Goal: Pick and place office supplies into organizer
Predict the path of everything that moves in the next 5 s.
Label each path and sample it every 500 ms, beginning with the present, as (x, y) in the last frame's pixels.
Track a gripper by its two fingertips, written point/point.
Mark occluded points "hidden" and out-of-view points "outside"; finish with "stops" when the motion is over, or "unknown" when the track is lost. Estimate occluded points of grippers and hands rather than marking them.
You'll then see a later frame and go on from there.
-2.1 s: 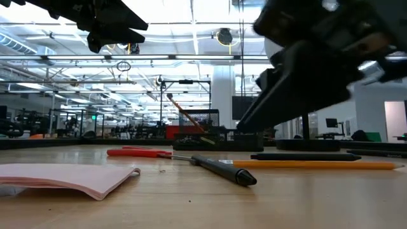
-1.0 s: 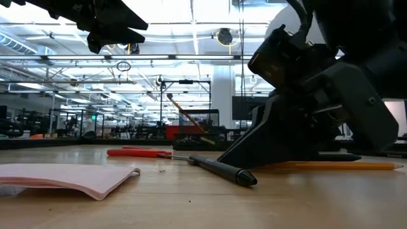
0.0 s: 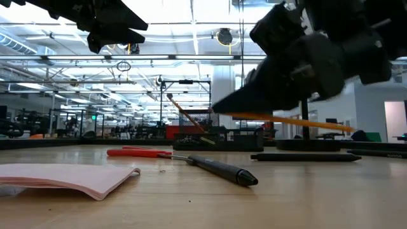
yellow pencil: (282, 120) (246, 140) (211, 160) (222, 174) (235, 182) stops
robot's right gripper: (212, 108)/(212, 108) (188, 49)/(188, 50) (188, 36)/(188, 36) (202, 65)/(202, 66) outside (277, 80)/(257, 103) (273, 99)/(267, 102) (323, 114)/(318, 116) (335, 143)/(329, 143) (340, 167)/(333, 165) (332, 174)/(331, 174)

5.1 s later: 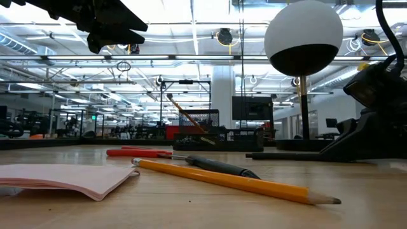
slim black pen: (301, 156) (296, 133) (252, 75) (225, 40) hidden hidden hidden (184, 1) (183, 3) (184, 10) (185, 10)
robot's left gripper: (145, 40)/(147, 28) (145, 40)/(147, 28) (146, 38)/(148, 25) (152, 14)/outside (152, 14)/outside (154, 9)/outside (154, 9)/outside (162, 12)/outside (169, 5)/outside (175, 5)/outside outside
robot's right gripper: (332, 174)/(331, 174) (319, 137)/(318, 137) (283, 92)/(282, 93) (246, 20)/(246, 22) outside outside/(250, 0) (236, 10)/(236, 11) (205, 9)/(205, 11) (199, 12)/(200, 14) (198, 17)/(198, 19) (198, 18)/(198, 19)

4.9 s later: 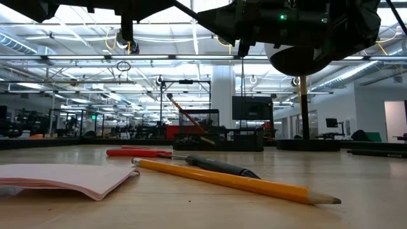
slim black pen: (184, 10) (186, 12) (187, 22) (188, 42) (189, 62) (195, 72) (199, 84) (199, 103) (200, 110) (202, 118) (203, 123)
robot's left gripper: outside (176, 0)/outside (175, 4)/outside (178, 23)/(179, 19) (182, 52)/(183, 49) (183, 54)/(185, 52) (197, 75)/(200, 73) (199, 82)/(206, 78) (207, 79)/(214, 73) (217, 69)/(220, 65) (202, 60)/(204, 56)
robot's right gripper: (198, 18)/(198, 19) (197, 20)/(199, 26) (195, 36)/(197, 42) (211, 32)/(209, 42) (234, 25)/(229, 36) (234, 27)/(229, 38) (234, 27)/(229, 38) (235, 31)/(230, 42) (238, 42)/(233, 52) (252, 63)/(245, 72) (234, 97)/(234, 102)

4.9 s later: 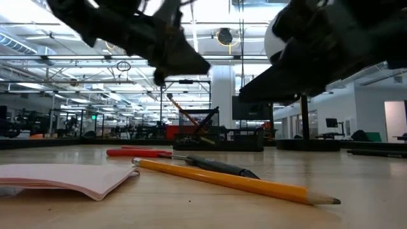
red-handled scissors: (159, 155) (159, 155) (159, 155) (159, 155) (162, 154) (167, 154) (177, 144) (184, 106) (196, 78) (219, 64) (227, 58)
robot's left gripper: (209, 69)/(210, 65) (167, 55)/(168, 52) (154, 41)/(154, 37) (139, 6)/(138, 1) (135, 2)/outside (136, 4)/outside (136, 5)/(135, 0) (135, 9)/(134, 4) (133, 7)/(132, 2) (161, 28)/(160, 6) (170, 50)/(172, 26)
robot's right gripper: (239, 92)/(238, 97) (213, 96)/(214, 100) (171, 106)/(178, 109) (149, 135)/(158, 136) (144, 145)/(153, 145) (154, 154)/(158, 153) (149, 146)/(149, 146) (150, 105)/(151, 105) (188, 52)/(189, 52) (213, 39)/(214, 39) (213, 36)/(213, 36)

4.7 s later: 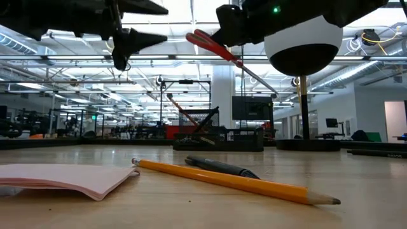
red-handled scissors: (228, 58) (226, 58) (224, 58) (225, 56) (226, 53) (221, 55) (215, 56) (193, 53) (184, 52) (188, 75) (194, 102)
robot's left gripper: (167, 38)/(167, 12) (176, 52)/(179, 28) (190, 52)/(195, 29) (193, 52)/(198, 31) (195, 45)/(196, 43) (196, 41)/(196, 38) (193, 44)/(194, 42) (177, 40)/(178, 38) (173, 37)/(174, 36) (180, 60)/(182, 60) (187, 88)/(189, 87)
robot's right gripper: (213, 38)/(214, 38) (210, 36)/(211, 36) (207, 37)/(208, 37) (207, 38)/(207, 38) (204, 36)/(206, 36) (214, 4)/(216, 3) outside outside stops

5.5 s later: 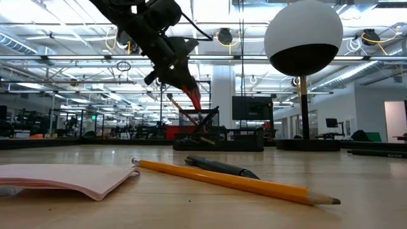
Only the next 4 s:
red-handled scissors: (196, 105) (189, 116) stops
black pen with white lettering: (385, 153) (385, 153) (385, 153) (385, 153) (385, 153) (385, 153) (385, 153) (373, 155) (358, 158)
robot's left gripper: (189, 91)/(194, 88) (188, 78)/(197, 71) (188, 31)/(193, 19) outside outside (181, 0)/outside outside stops
robot's right gripper: outside outside outside (313, 91)/(318, 96) (353, 148)/(355, 149) (363, 124)/(367, 126) (399, 154)/outside (374, 159)/(380, 159) (339, 162)/(340, 163)

